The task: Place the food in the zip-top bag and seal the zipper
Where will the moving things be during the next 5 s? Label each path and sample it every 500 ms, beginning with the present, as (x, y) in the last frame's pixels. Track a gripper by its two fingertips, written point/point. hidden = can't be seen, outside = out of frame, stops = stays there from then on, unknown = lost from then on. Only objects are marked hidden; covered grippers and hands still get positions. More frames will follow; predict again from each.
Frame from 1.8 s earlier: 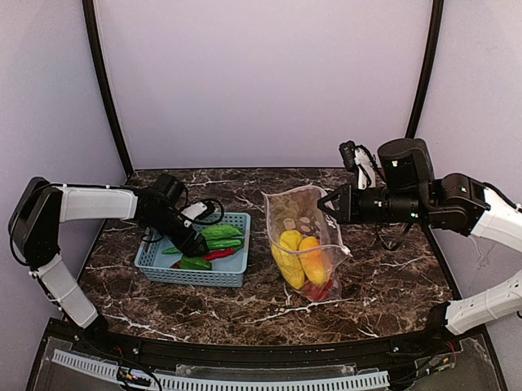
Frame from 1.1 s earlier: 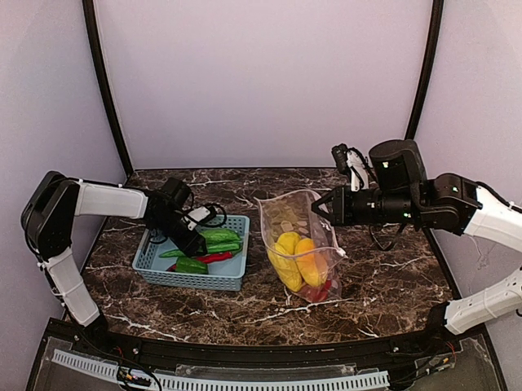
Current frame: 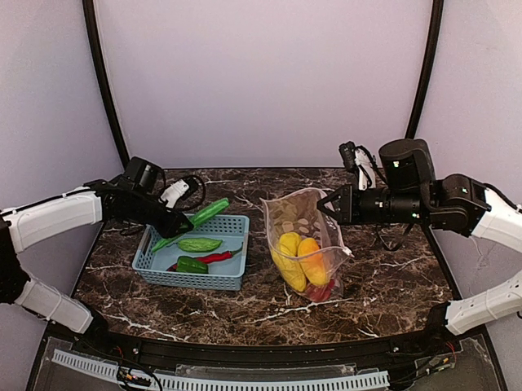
long green cucumber: (193, 222) (210, 171) (263, 131) (293, 161) (298, 190) (302, 216) (299, 222) (302, 222) (294, 212) (291, 194) (293, 205)
left gripper: (188, 231)/(193, 223) (203, 183)/(207, 177) (258, 150)/(257, 140) (288, 177)/(287, 168) (294, 204)/(292, 194) (296, 221)/(287, 198) (316, 214)/(309, 188) (322, 217)/(315, 201) (309, 210)/(303, 195) (303, 192)/(296, 176) (304, 201)/(297, 188)
right gripper: (317, 203)/(317, 206) (308, 204)/(308, 207) (304, 204)/(304, 207) (306, 202)/(306, 205) (310, 198)/(310, 202) (312, 197)/(312, 200) (312, 197)/(312, 200) (312, 197)/(312, 200) (315, 197)/(315, 200) (313, 197)/(313, 200) (312, 201)/(312, 204)

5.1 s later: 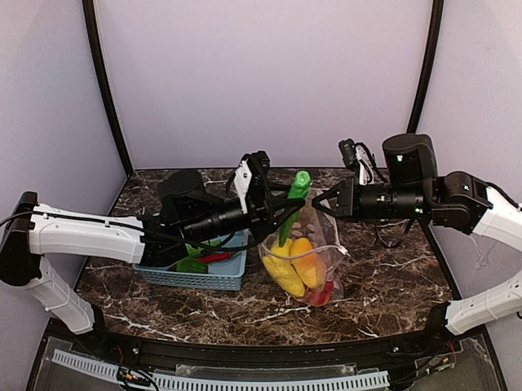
clear zip-top bag: (303, 248) (306, 251) (308, 254) (307, 254) (306, 250) (305, 249) (305, 247) (308, 233) (299, 236) (289, 235) (286, 235)
long green cucumber: (293, 207) (295, 210) (299, 215) (297, 225) (298, 231) (297, 235) (298, 232) (301, 220) (299, 228) (294, 232) (290, 232)
left gripper: (304, 203)/(298, 191) (305, 205)/(299, 194) (309, 212)/(302, 201) (306, 221)/(299, 209) (286, 207)/(286, 201) (273, 226)/(273, 221) (275, 231)/(274, 226) (287, 210)/(286, 205) (272, 204)/(271, 199) (260, 196)/(260, 192) (258, 197)/(258, 193)
right gripper: (312, 201)/(312, 204) (311, 205)/(311, 209) (313, 205)/(313, 208) (316, 204)/(316, 207) (318, 204)/(318, 207) (315, 205)/(315, 209) (315, 203)/(315, 206) (319, 189)/(319, 192) (322, 195)/(322, 199) (333, 189)/(333, 194) (309, 206)/(309, 211)

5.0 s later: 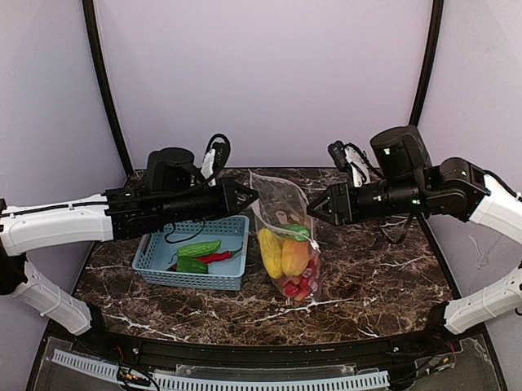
bumpy light green gourd: (198, 248) (198, 248) (198, 248) (198, 248) (199, 249) (200, 249) (197, 245) (191, 233) (193, 213) (252, 182) (273, 179)
left gripper: (258, 197)/(258, 193) (255, 199)/(255, 195) (238, 204)/(239, 199) (208, 227)/(211, 220) (197, 256)/(205, 245) (199, 257)/(209, 244) (199, 253)/(207, 241) (192, 243)/(200, 231) (196, 223)/(200, 216) (259, 190)/(257, 181) (284, 182)/(279, 173)

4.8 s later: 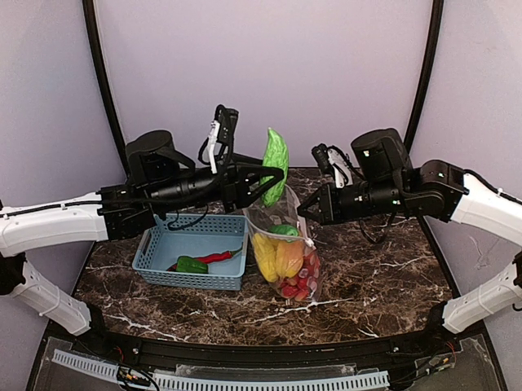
bumpy light green gourd: (275, 167) (271, 197) (268, 223) (267, 236) stops
green bell pepper: (192, 266) (192, 266) (192, 266) (192, 266) (192, 266) (193, 266) (195, 266) (197, 267) (195, 252) (206, 220) (255, 176)
left gripper: (284, 174)/(280, 165) (285, 195)/(278, 184) (286, 206)/(276, 193) (271, 207)/(258, 193) (223, 227)/(213, 214) (205, 245)/(200, 231) (201, 262)/(201, 247) (198, 272)/(201, 258) (197, 254)/(199, 243) (209, 220)/(208, 211) (258, 180)/(251, 167)

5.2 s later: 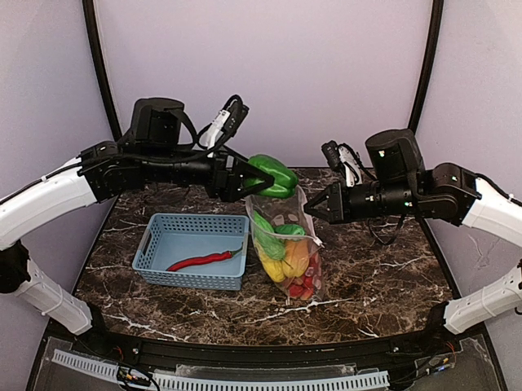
clear zip-top bag: (285, 239) (285, 239) (285, 239) (285, 239) (285, 239) (281, 233) (276, 225) (270, 217) stops
long green cucumber: (286, 232) (286, 232) (286, 232) (287, 233) (287, 233) (284, 230) (281, 227) (277, 224) (275, 223) stops
bumpy light green gourd: (268, 235) (268, 236) (268, 237) (268, 238) (268, 238) (265, 235) (262, 230) (258, 226) stops
green bell pepper: (271, 177) (272, 194) (275, 205) (277, 212) (278, 212) (276, 207) (274, 202) (272, 196) stops
light blue basket: (193, 252) (193, 252) (193, 252) (193, 252) (193, 252) (189, 251) (184, 250) (180, 249) stops
red chili pepper: (205, 260) (205, 260) (205, 260) (205, 260) (205, 260) (201, 259) (196, 259) (191, 258) stops
left gripper: (274, 182)/(265, 168) (278, 199)/(271, 185) (278, 208)/(275, 194) (267, 209)/(277, 197) (252, 212)/(255, 205) (248, 203)/(249, 198) (246, 191)/(247, 186) (244, 179)/(244, 175) (242, 176)/(242, 172) stops
right gripper: (303, 207)/(303, 210) (303, 207)/(303, 210) (303, 207)/(303, 210) (303, 207)/(303, 210) (303, 207)/(303, 210) (306, 214)/(306, 218) (308, 224)/(309, 228) (311, 234)/(312, 239) (310, 228)/(311, 234) (305, 223)/(306, 229) (302, 219)/(303, 223)

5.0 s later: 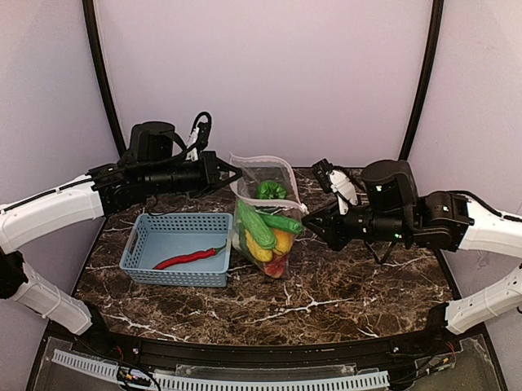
clear zip-top bag: (267, 215) (266, 214) (272, 221) (275, 246) (273, 251) stops
long green cucumber: (273, 222) (273, 222) (280, 225) (285, 245) (282, 250) (280, 250) (280, 250) (280, 250) (282, 249) (286, 243) (288, 241)
bumpy light green gourd: (256, 224) (256, 224) (262, 232) (268, 260) (266, 266) (264, 266) (263, 266) (263, 266) (266, 266) (271, 265) (274, 265)
green bell pepper: (271, 194) (270, 194) (271, 200) (258, 233) (255, 239) (254, 239) (253, 239) (253, 239) (251, 243) stops
left gripper: (241, 175)/(241, 171) (241, 175)/(241, 171) (242, 179)/(242, 175) (235, 176)/(234, 168) (282, 195)/(278, 172) (299, 219)/(300, 197) (299, 221)/(301, 209) (301, 219)/(301, 210) (302, 218)/(303, 212) stops
right gripper: (302, 218)/(303, 222) (302, 217)/(302, 220) (309, 209)/(309, 212) (308, 217)/(308, 221) (305, 226)/(305, 230) (302, 226)/(302, 230) (300, 226)/(300, 230) (300, 226)/(300, 230) (302, 224)/(302, 228) (309, 216)/(309, 220) (312, 214)/(312, 218)

